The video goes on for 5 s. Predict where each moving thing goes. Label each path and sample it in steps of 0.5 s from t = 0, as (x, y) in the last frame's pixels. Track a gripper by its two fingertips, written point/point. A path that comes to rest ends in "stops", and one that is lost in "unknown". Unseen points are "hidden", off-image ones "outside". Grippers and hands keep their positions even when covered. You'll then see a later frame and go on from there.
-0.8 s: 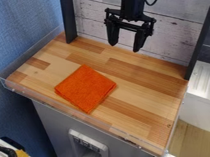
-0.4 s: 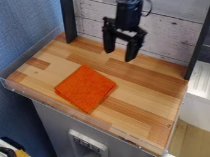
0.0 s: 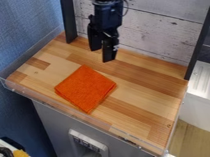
folded orange cloth: (86, 89) (86, 89) (86, 89) (86, 89) (86, 89) (86, 89) (86, 89) (86, 89) (86, 89) (81, 87) (73, 85)
black robot gripper: (96, 50)/(108, 61) (91, 47)/(93, 59) (85, 48)/(84, 60) (80, 44)/(79, 55) (77, 45)/(75, 57) (80, 50)/(78, 61) (83, 56)/(81, 67) (87, 66)/(86, 77) (92, 79)/(92, 89) (88, 83)/(90, 90) (81, 84)/(82, 87)

